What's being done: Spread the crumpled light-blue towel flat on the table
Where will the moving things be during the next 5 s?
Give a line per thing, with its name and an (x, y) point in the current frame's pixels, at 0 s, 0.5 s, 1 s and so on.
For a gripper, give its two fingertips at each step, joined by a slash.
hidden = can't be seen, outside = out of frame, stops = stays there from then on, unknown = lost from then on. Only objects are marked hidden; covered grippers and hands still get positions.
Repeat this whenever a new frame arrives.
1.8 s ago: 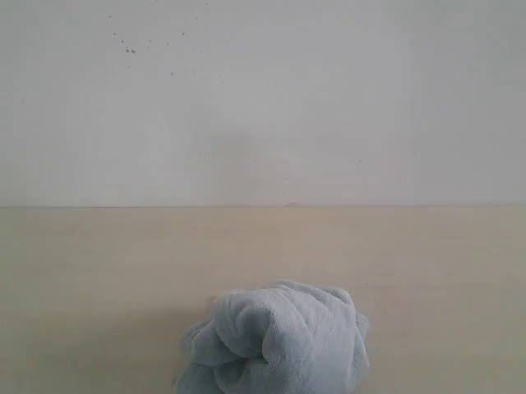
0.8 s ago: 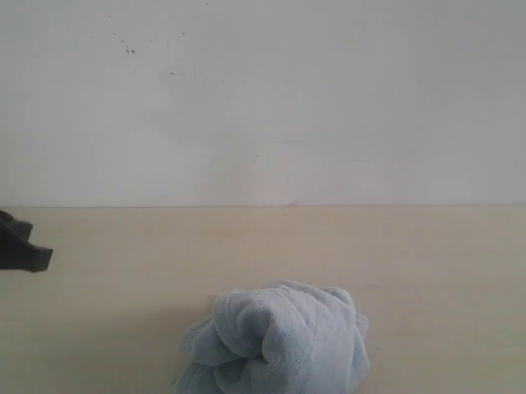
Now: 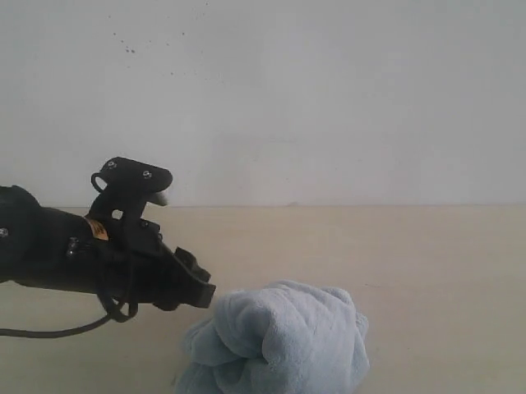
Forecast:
light-blue towel: (279, 345) (279, 345) (279, 347) (279, 348) (281, 348) (284, 348) (319, 318) (325, 304) (288, 308) (270, 290) (247, 276)
robot's left gripper: (176, 270)/(208, 284) (174, 291)/(249, 288) (237, 325)/(305, 332) (248, 323)/(316, 330) (263, 326)/(312, 327) (280, 327)/(293, 328) (297, 247)/(300, 248) (284, 223)/(286, 227) (255, 225)/(257, 228) (240, 160)/(243, 163) (215, 144)/(219, 148)

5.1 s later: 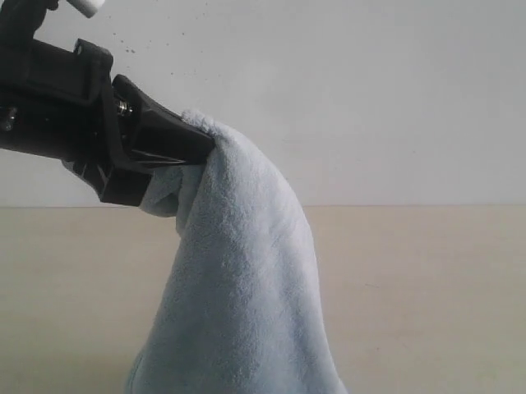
light-blue towel: (238, 277) (239, 277) (239, 278) (236, 280) (232, 280) (226, 279) (215, 272) (204, 264) (235, 287) (265, 310) (296, 332)
robot's left gripper: (213, 147)/(216, 151) (213, 147)/(216, 151) (212, 149)/(214, 152) (211, 150)/(214, 153) (208, 152)/(210, 156) (196, 145)/(200, 148) (184, 118)/(188, 120) (179, 118)/(182, 121) (156, 143)/(160, 146) (143, 153)/(166, 176) (132, 148)/(182, 189)
robot's right gripper: outside outside outside (474, 287)/(475, 287) outside outside outside outside outside (362, 341)/(362, 341) (427, 249)/(428, 249)

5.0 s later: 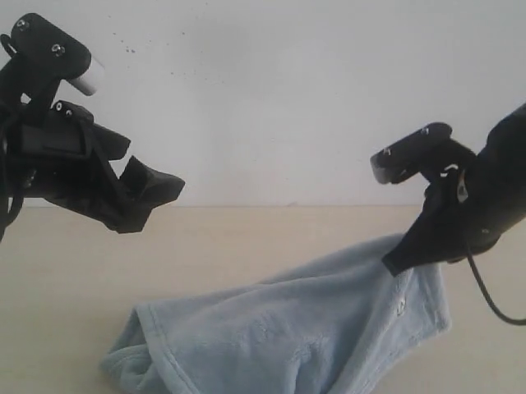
light-blue towel: (296, 332) (386, 319) (378, 325) (344, 305) (338, 344) stops
robot's left gripper: (132, 148)/(182, 189) (131, 145)/(181, 186) (130, 145)/(181, 185) (96, 136)/(150, 167) (90, 143)/(145, 172) (104, 182)/(157, 204) (188, 292)/(229, 312) (220, 304)/(259, 329) (219, 274)/(259, 299) (217, 277)/(256, 305) (203, 262)/(244, 289)
robot's right gripper: (427, 249)/(428, 249) outside (409, 214)/(410, 213) (395, 200)/(395, 199) (439, 375)/(439, 374) (294, 295)/(294, 295) (270, 293)/(295, 285) (238, 246)/(263, 235) (382, 360)/(383, 360) (325, 278)/(325, 278) (385, 370)/(385, 370)

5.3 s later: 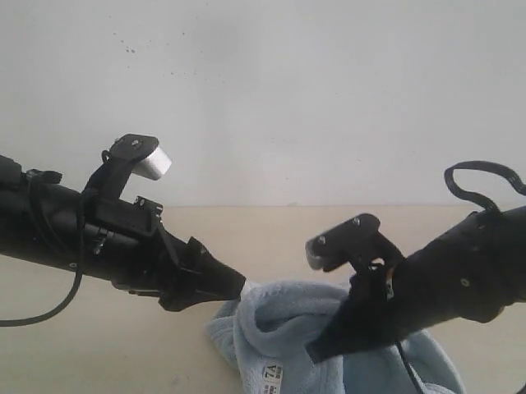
light-blue towel: (335, 343) (334, 343) (334, 343) (334, 343) (333, 343) (330, 346) (318, 350) (311, 353) stops
robot's left gripper: (203, 263)/(245, 289) (201, 269)/(241, 298) (200, 269)/(241, 296) (198, 264)/(239, 290) (198, 263)/(240, 290) (171, 238)/(199, 248) (106, 212)/(114, 214) (80, 242)/(138, 257) (117, 307)/(155, 345) (173, 361)/(193, 390) (164, 318)/(166, 320)
robot's right gripper: (344, 332)/(344, 332) (354, 306)/(359, 304) (341, 372)/(366, 363) (315, 355)/(352, 342) (306, 347)/(339, 339) (265, 370)/(266, 370) (107, 328)/(111, 327) (76, 313)/(130, 292) (338, 280)/(375, 255) (367, 288)/(408, 272) (360, 288)/(402, 273)

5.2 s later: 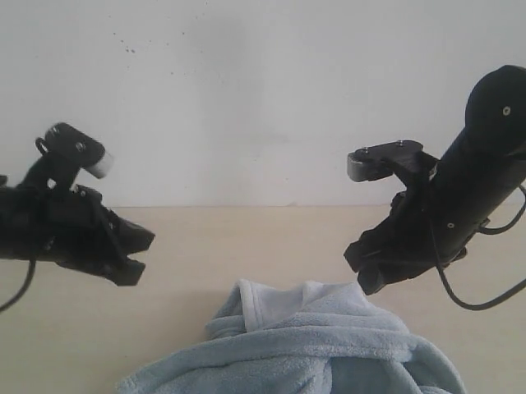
light-blue towel: (311, 353) (311, 353) (311, 353) (308, 352) (295, 349) (234, 312) (193, 300) (191, 300) (202, 300) (224, 255) (351, 272)
robot's left gripper: (149, 240)/(151, 242) (179, 307)/(199, 342) (217, 346)/(225, 390) (202, 337)/(213, 380) (203, 353)/(204, 356) (163, 191)/(165, 194) (121, 169)/(124, 172) (118, 166)/(120, 170) (118, 166)/(120, 170) (72, 114)/(76, 117) outside
robot's right gripper: (359, 288)/(400, 273) (356, 306)/(391, 284) (320, 287)/(358, 275) (316, 285)/(355, 274) (318, 287)/(356, 276) (340, 308)/(373, 286) (274, 376)/(302, 342) outside/(317, 378) outside (449, 240)/(450, 239) outside

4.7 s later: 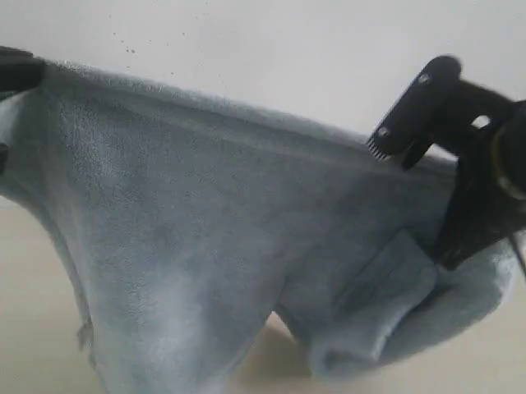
light-blue towel: (234, 226) (429, 304) (477, 319) (473, 312) (469, 314) (466, 315) (403, 287) (371, 269) (321, 285) (307, 306) (304, 322)
robot's left gripper: (29, 59)/(33, 63) (21, 50)/(25, 54) (220, 239)/(238, 278) (325, 337)/(340, 392) (339, 344)/(356, 391) (343, 383)/(345, 387) (257, 213)/(259, 216) (142, 258)/(146, 261) (111, 179)/(115, 181) (90, 220)/(141, 268) (131, 224)/(194, 273)
robot's right gripper: (490, 187)/(491, 186) outside outside outside outside outside outside (509, 142)/(510, 141) (419, 161)/(421, 160) (351, 240)/(389, 211) (344, 180)/(412, 161)

